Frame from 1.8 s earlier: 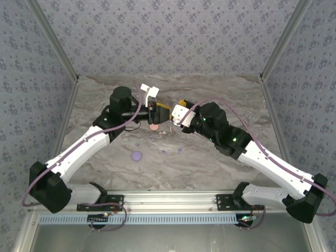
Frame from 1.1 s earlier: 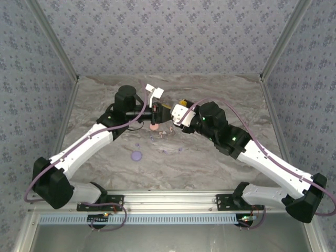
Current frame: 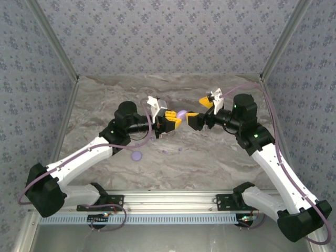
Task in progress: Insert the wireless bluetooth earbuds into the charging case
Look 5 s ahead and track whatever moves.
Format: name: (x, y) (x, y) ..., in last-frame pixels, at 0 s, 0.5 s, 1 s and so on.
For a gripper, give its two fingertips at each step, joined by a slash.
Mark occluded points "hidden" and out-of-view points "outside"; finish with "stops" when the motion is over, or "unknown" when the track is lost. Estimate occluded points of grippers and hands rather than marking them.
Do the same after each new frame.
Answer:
purple charging case: (182, 115) (181, 114) (181, 113) (174, 115) (161, 118) (148, 119) (147, 122) (148, 122) (148, 123) (149, 123) (154, 122)
robot's left gripper: (180, 118)/(181, 120) (179, 116)/(180, 119) (179, 118)/(180, 120) (175, 118)/(176, 120) (158, 121)/(160, 123) (148, 123)/(149, 125) (146, 126)/(148, 128) stops
robot's right gripper: (186, 114)/(199, 102) (184, 111)/(198, 99) (183, 106)/(197, 96) (187, 104)/(202, 95) (192, 111)/(206, 110) (177, 141)/(190, 140) (176, 146)/(184, 145) (175, 149)/(182, 148) (176, 150)/(182, 149) (178, 150)/(182, 149) (179, 142)/(182, 141)

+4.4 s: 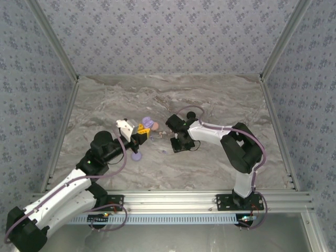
purple charging case: (148, 123) (153, 122) (158, 121) (162, 121) (162, 121) (162, 121) (161, 121) (158, 118) (154, 116) (143, 116) (133, 116)
first purple earbud: hidden hidden hidden hidden hidden hidden hidden hidden (156, 117) (145, 117) (135, 117)
robot's left gripper: (147, 127)/(149, 129) (147, 127)/(149, 129) (155, 128)/(156, 130) (161, 126)/(162, 127) (162, 125)/(163, 127) (162, 125)/(163, 127) (161, 125)/(163, 127) (161, 124)/(163, 126) (155, 120)/(157, 122) (138, 118)/(140, 119) (125, 118)/(127, 118)
robot's right gripper: (177, 150)/(182, 149) (179, 147)/(182, 147) (182, 119)/(186, 118) (172, 113)/(176, 112) (167, 116)/(171, 115) (166, 116)/(169, 115) (164, 118)/(168, 116) (160, 119)/(167, 116) (172, 115)/(186, 110) (171, 135)/(183, 131) (159, 144)/(168, 141)

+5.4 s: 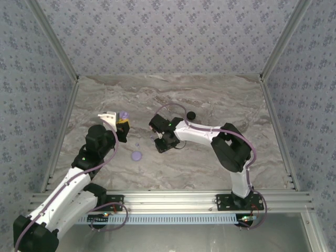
purple charging case: (124, 116) (124, 116) (124, 116) (136, 115) (153, 113) (165, 112) stops
robot's left gripper: (125, 120)/(127, 120) (125, 120)/(127, 120) (125, 120)/(127, 120) (132, 119)/(134, 120) (154, 120)/(156, 121) (167, 117)/(168, 119) stops
robot's right gripper: (161, 149)/(167, 146) (162, 152)/(166, 149) (163, 151)/(166, 149) (168, 134)/(171, 133) (173, 101)/(176, 100) (165, 103)/(168, 102) (164, 108)/(167, 107) (165, 109)/(168, 107) (164, 109)/(167, 108) (164, 112)/(168, 110) (167, 107)/(175, 104)

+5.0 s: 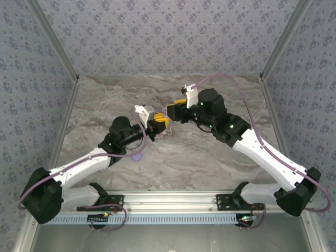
robot's right gripper: (167, 107)/(175, 104) (173, 108)/(181, 106) (169, 110)/(176, 108) (166, 109)/(172, 107) (166, 110)/(170, 108) stops

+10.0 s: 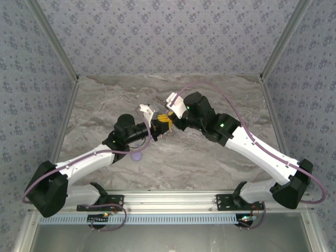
purple charging case: (171, 112) (171, 112) (171, 112) (171, 112) (172, 112) (172, 109) (173, 104) (174, 100) stops
second purple earbud: hidden (169, 114) (169, 114) (169, 114) (170, 114) (171, 110) (172, 106) (173, 101) stops
robot's left gripper: (171, 118)/(172, 120) (171, 118)/(172, 120) (171, 118)/(172, 120) (171, 118)/(172, 120) (171, 117)/(173, 119) (172, 114)/(173, 116) (174, 104)/(175, 106) stops
robot's right gripper: (170, 113)/(173, 110) (173, 112)/(176, 109) (173, 113)/(176, 110) (172, 116)/(175, 112) (170, 113)/(179, 102) (190, 101)/(204, 93) (181, 107)/(192, 103) (173, 105)/(186, 101) (169, 107)/(182, 102) (168, 108)/(180, 103) (168, 109)/(180, 104)

